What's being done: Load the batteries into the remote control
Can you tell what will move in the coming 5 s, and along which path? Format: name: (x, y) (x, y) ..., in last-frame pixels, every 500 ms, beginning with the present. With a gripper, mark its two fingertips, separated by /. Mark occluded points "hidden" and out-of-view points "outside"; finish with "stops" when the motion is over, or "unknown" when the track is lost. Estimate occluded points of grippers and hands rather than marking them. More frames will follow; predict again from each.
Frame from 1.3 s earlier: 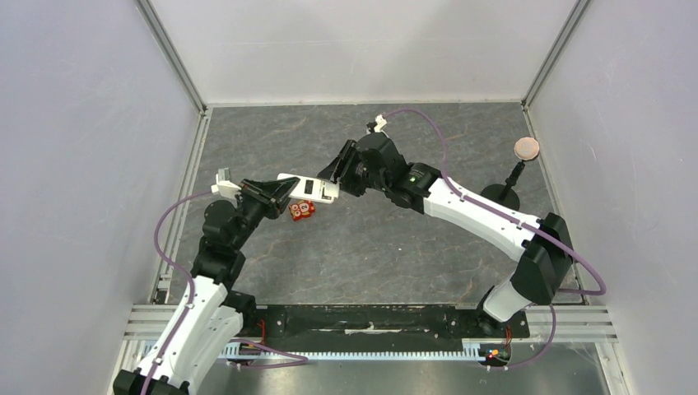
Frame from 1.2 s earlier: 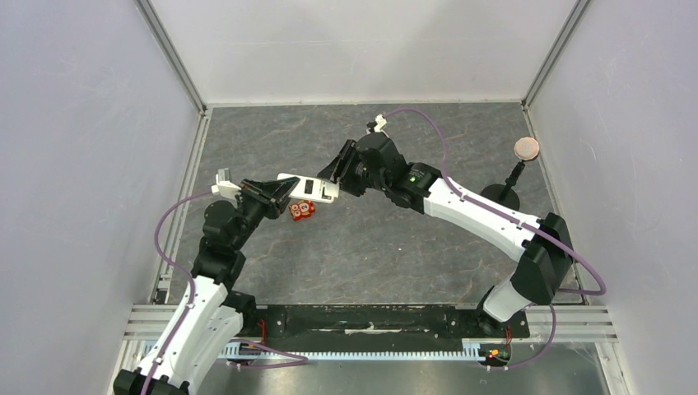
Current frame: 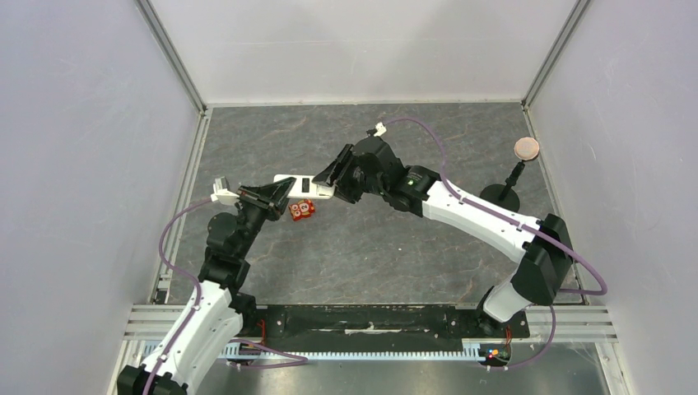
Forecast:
robot's right gripper: (315, 179)/(327, 188) (314, 180)/(329, 191) (321, 173)/(337, 185) (326, 174)/(337, 183) (325, 182)/(329, 185) (332, 187)/(333, 187) stops

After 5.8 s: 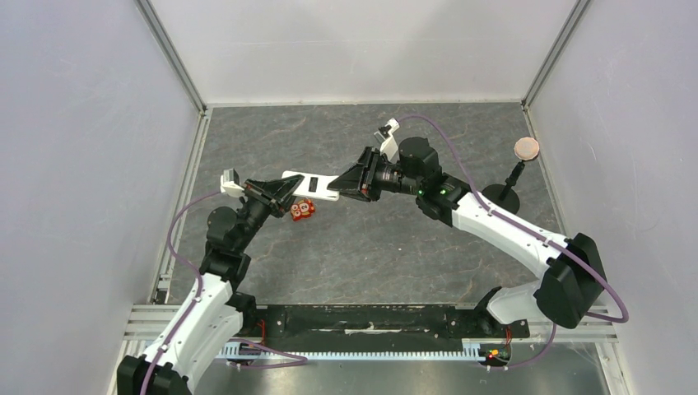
white remote control: (311, 185) (308, 184) (308, 184) (309, 182) (307, 177) (306, 172) (306, 171) (317, 180) (326, 191) (328, 202) (328, 210)
robot's left gripper: (302, 177)/(301, 175) (297, 176)/(297, 174) (297, 176)/(296, 174) (300, 175)/(299, 173) (301, 174)/(301, 172) (298, 165)/(298, 163) (296, 161)/(295, 159) (309, 168)/(309, 166) (318, 178)/(318, 177) (324, 187)/(325, 187) (326, 196)/(326, 197)
robot's right gripper: (330, 185)/(334, 189) (336, 186)/(342, 191) (337, 186)/(344, 192) (333, 185)/(340, 190) (329, 186)/(332, 188) (325, 177)/(328, 179) (321, 172)/(323, 175) (308, 180)/(317, 186) (345, 179)/(354, 181) (349, 216)/(350, 200) (341, 228)/(342, 219)

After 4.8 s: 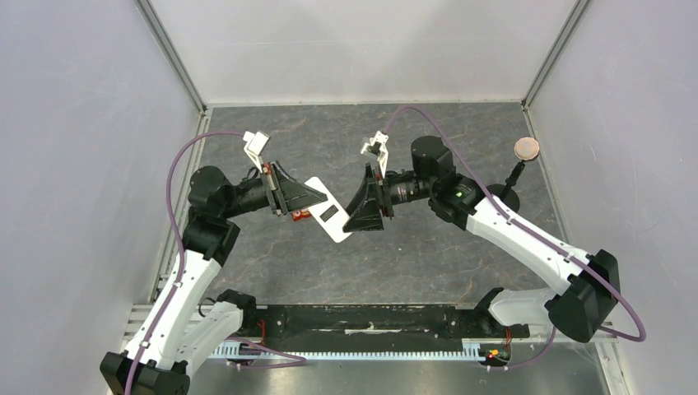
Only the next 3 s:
white remote control: (328, 210) (327, 210) (328, 210) (325, 205) hidden hidden (411, 211)
robot's left gripper: (326, 195)/(326, 195) (326, 196)/(326, 197) (326, 196)/(326, 197) (318, 186)/(327, 188) (271, 191)/(292, 184) stops
robot's right gripper: (344, 228)/(344, 215) (339, 226)/(339, 222) (334, 224)/(334, 221) (333, 219)/(334, 216) (400, 207)/(405, 205) (426, 216)/(431, 213) (409, 223)/(424, 217)

